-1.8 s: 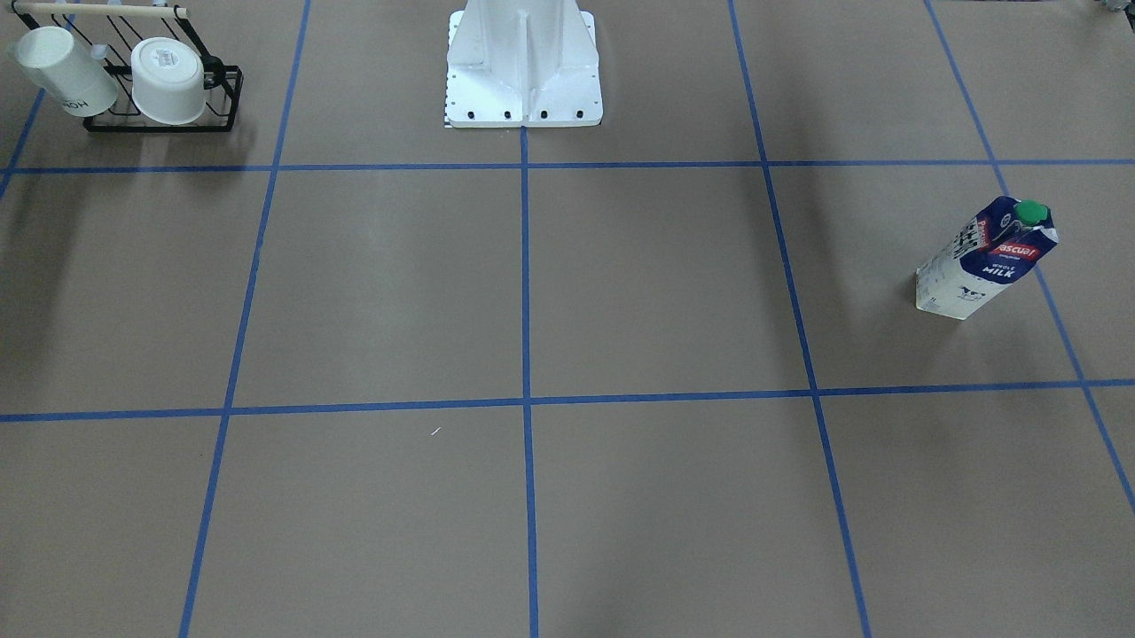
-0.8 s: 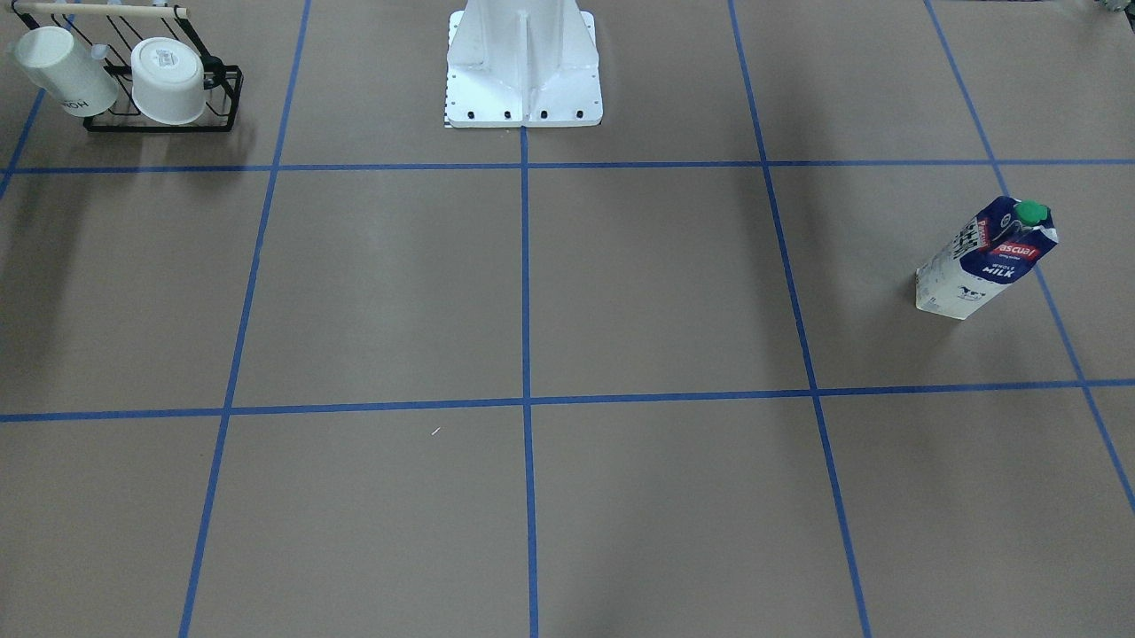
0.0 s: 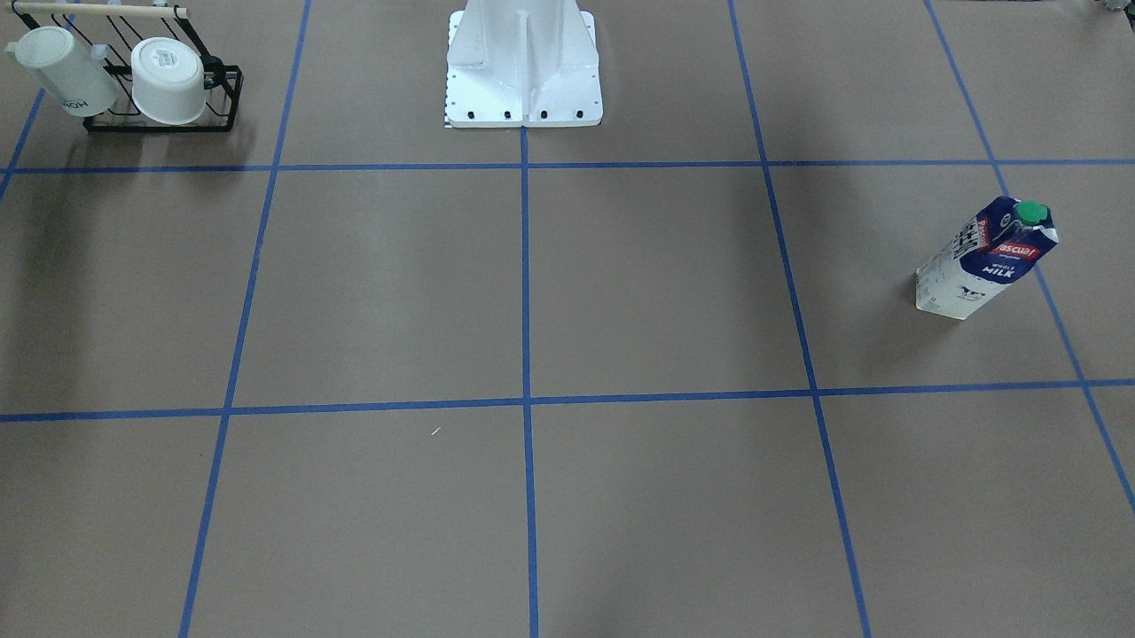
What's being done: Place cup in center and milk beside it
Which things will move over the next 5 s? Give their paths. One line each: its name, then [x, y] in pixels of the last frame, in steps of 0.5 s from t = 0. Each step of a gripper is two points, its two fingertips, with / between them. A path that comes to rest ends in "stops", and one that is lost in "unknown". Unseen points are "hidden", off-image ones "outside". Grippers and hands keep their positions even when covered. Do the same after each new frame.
white mug: hidden hidden hidden hidden hidden hidden hidden hidden [327, 314] [396, 300] [465, 285]
robot's right gripper: outside outside outside outside outside outside outside [182, 355]/[178, 356] [384, 289]/[380, 289] [504, 260]/[501, 260] [530, 257]/[527, 256]

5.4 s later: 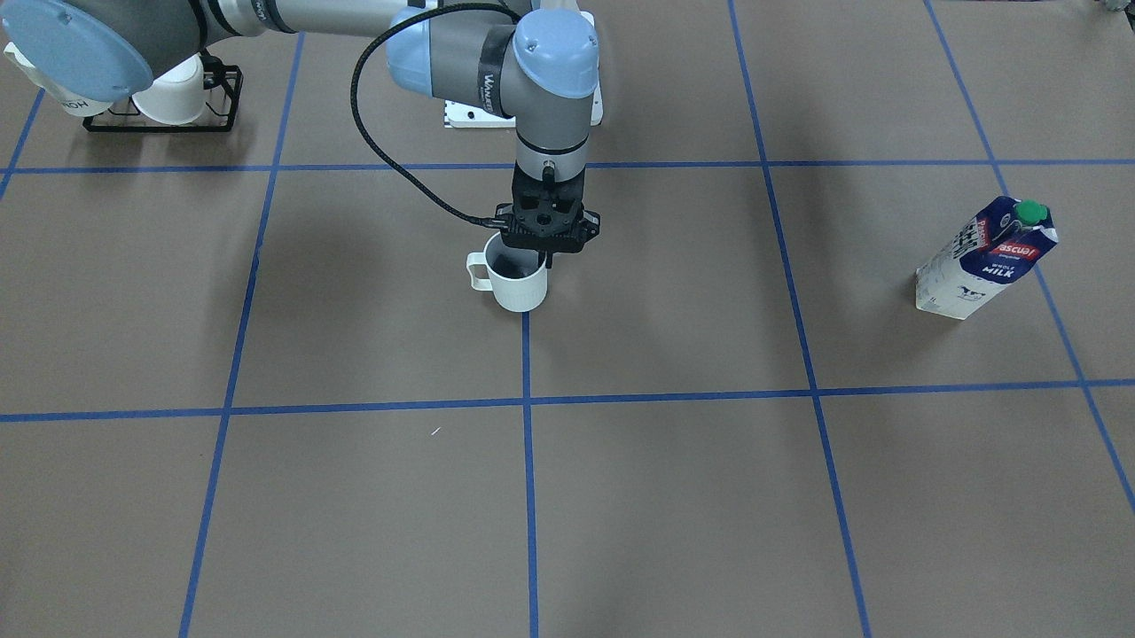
robot's left gripper: outside outside outside outside outside outside/[1122, 198] [1132, 229]/[1060, 205] [1091, 234]/[1022, 216] [1065, 232]/[999, 214] [1053, 240]/[997, 223] [1034, 242]/[1003, 232]
robot's right gripper: [543, 266]/[540, 266] [561, 266]/[543, 265] [565, 284]/[494, 283] [351, 381]/[260, 394] outside outside outside outside stops

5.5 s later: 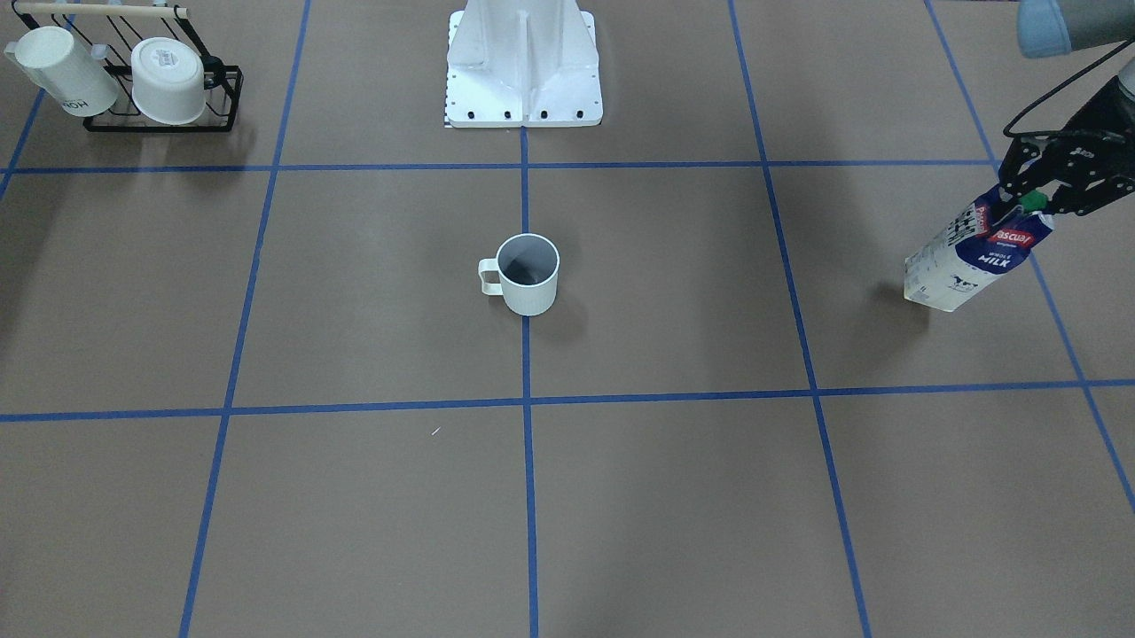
blue and white milk carton: [975, 250] [856, 238] [737, 227] [619, 223] [601, 230] [590, 246] [585, 255] stops
robot's left gripper: [1021, 224]/[991, 213] [927, 214]/[898, 204] [775, 198]/[742, 193] [645, 196]/[611, 196] [619, 208]/[587, 209] [610, 228]/[578, 228] [630, 228]/[565, 227] [726, 205]/[647, 196] [1018, 241]/[929, 217] outside outside

